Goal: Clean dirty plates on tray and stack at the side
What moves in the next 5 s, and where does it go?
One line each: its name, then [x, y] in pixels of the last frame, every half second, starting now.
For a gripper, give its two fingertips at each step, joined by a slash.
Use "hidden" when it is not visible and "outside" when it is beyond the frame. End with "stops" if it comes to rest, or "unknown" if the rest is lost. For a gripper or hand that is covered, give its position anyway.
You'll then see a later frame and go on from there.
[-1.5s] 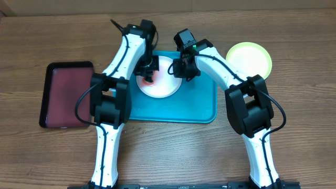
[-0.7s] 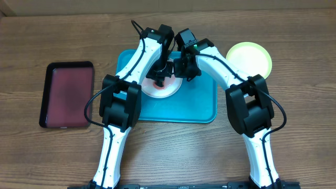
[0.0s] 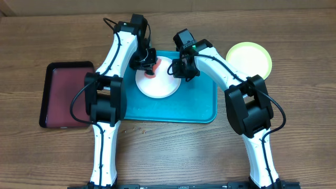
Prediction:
pink and green sponge: [153, 68] [149, 70] [146, 72] [154, 76] [152, 84] [157, 79] [160, 82] [146, 80] [155, 75] [154, 80] [141, 68]
left gripper: [153, 66]/[152, 74] [149, 68]/[148, 75] [146, 69]/[145, 77] [154, 74]/[154, 81] [154, 81]/[154, 88] [158, 77]/[159, 84] [161, 79]/[161, 86] [147, 77]/[146, 84] [156, 72]/[157, 79] [155, 77]/[155, 84] [142, 65]/[141, 71]

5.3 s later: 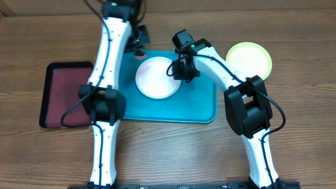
white plate: [158, 78] [147, 75] [146, 58] [153, 60] [203, 50] [246, 50] [252, 59] [249, 62] stops
pink and green sponge: [140, 54] [98, 59] [95, 60] [95, 60] [95, 60] [95, 60] [96, 59] [93, 63] [85, 74] [77, 86] [73, 94]
left gripper: [140, 50]/[140, 56] [98, 55]/[98, 61] [95, 56]/[96, 61] [95, 56]/[96, 61] [95, 56]/[96, 61] [95, 56]/[96, 61] [96, 55]/[97, 61] [93, 59]/[95, 66] [85, 71]/[87, 77] [76, 82]/[79, 89] [69, 86]/[72, 94]
right gripper: [176, 75]/[180, 77] [161, 75]/[164, 78] [156, 59]/[160, 62] [164, 62]/[168, 65] [221, 49]/[224, 53] [268, 50]/[270, 54] [268, 60]/[275, 63] [252, 61]/[264, 64] [232, 54]/[243, 60] [213, 48]/[222, 55] [201, 45]/[209, 53]

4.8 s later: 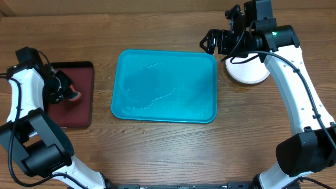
pink and green sponge: [72, 92] [74, 97] [77, 101] hidden hidden hidden hidden hidden hidden hidden hidden
left gripper: [71, 89]/[74, 96] [67, 82]/[69, 91] [62, 75]/[64, 87] [70, 82]/[77, 96] [77, 90]/[90, 105] [80, 90]/[94, 105] [83, 86]/[96, 102] [87, 87]/[98, 102] [90, 89]/[101, 103] stops
right gripper: [201, 45]/[209, 53] [201, 46]/[209, 54] [202, 47]/[209, 55] [206, 51]/[210, 66] [211, 56]/[210, 77] [213, 59]/[212, 82] [215, 65]/[214, 87] [216, 61]/[216, 84] [231, 65]/[229, 88] [256, 82]/[257, 102] [251, 98]/[274, 104]

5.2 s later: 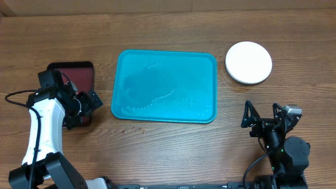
left gripper: [91, 90]/[101, 104] [91, 90]/[101, 104] [91, 90]/[101, 104] [91, 90]/[101, 104] [91, 90]/[101, 105] [91, 91]/[102, 105] [92, 91]/[102, 105] [90, 98]/[106, 105] [89, 105]/[110, 105] [86, 106]/[116, 105] [85, 109]/[115, 107]
right gripper: [248, 101]/[276, 103] [243, 106]/[269, 106] stops

